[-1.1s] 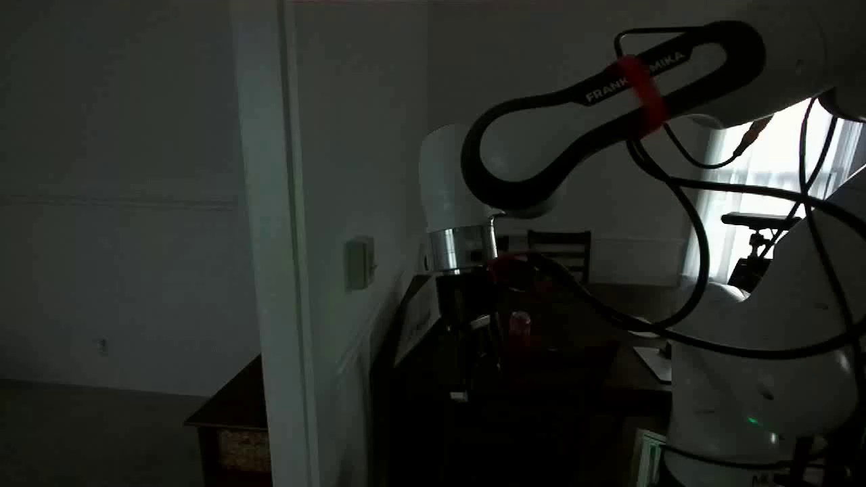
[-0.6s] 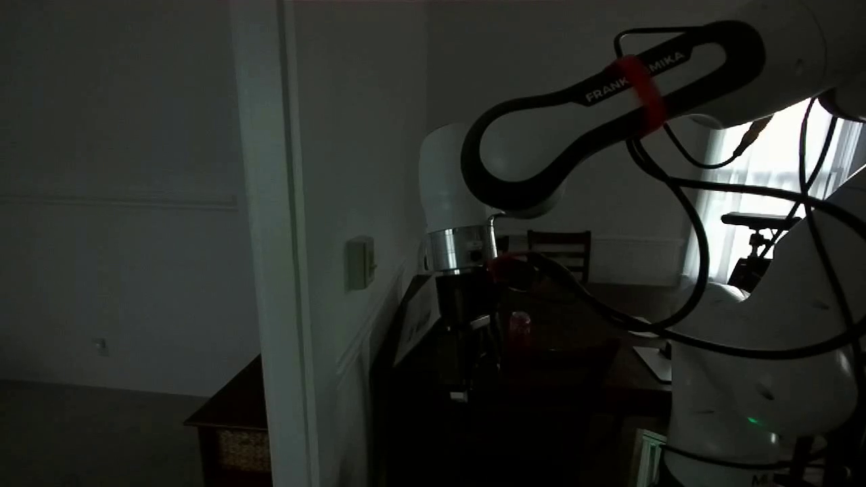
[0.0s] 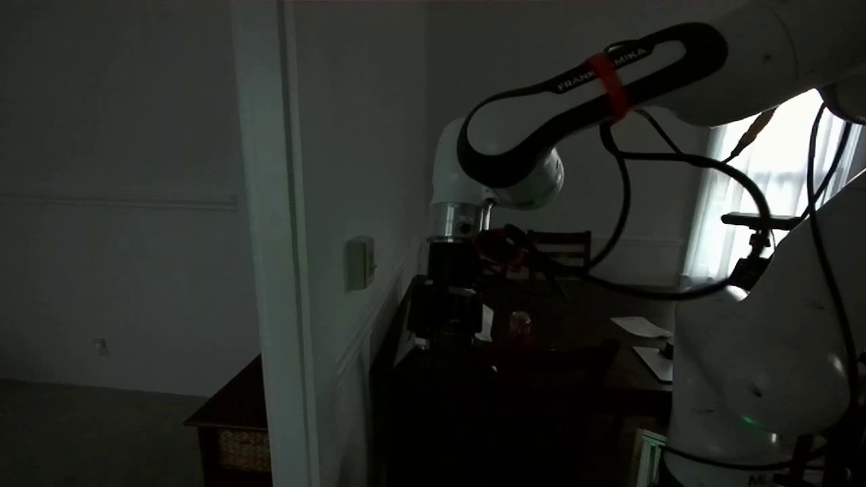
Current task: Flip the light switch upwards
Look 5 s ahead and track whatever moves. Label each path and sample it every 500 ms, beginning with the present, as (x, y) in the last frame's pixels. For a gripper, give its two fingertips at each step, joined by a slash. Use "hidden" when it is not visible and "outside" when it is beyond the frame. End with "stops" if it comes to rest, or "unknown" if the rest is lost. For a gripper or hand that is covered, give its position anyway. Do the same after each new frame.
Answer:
gripper: (461, 363)/(426, 370) (464, 312)/(441, 297) (436, 274)/(430, 265) (421, 271)/(420, 269) (418, 275)/(417, 273) (396, 281)/(395, 279) (385, 278)/(384, 276) (379, 279)/(378, 277) (374, 276)/(374, 274) stops

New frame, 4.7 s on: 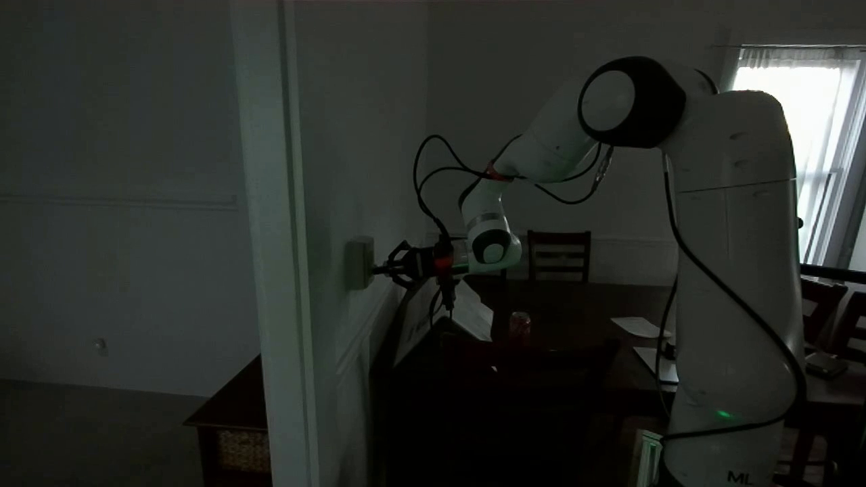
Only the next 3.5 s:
gripper: (373, 274)/(373, 272) (373, 266)/(373, 265) (373, 265)/(373, 263) (383, 260)/(382, 258) (412, 255)/(405, 247) (439, 232)/(420, 221) (458, 204)/(436, 197) (458, 205)/(436, 199)

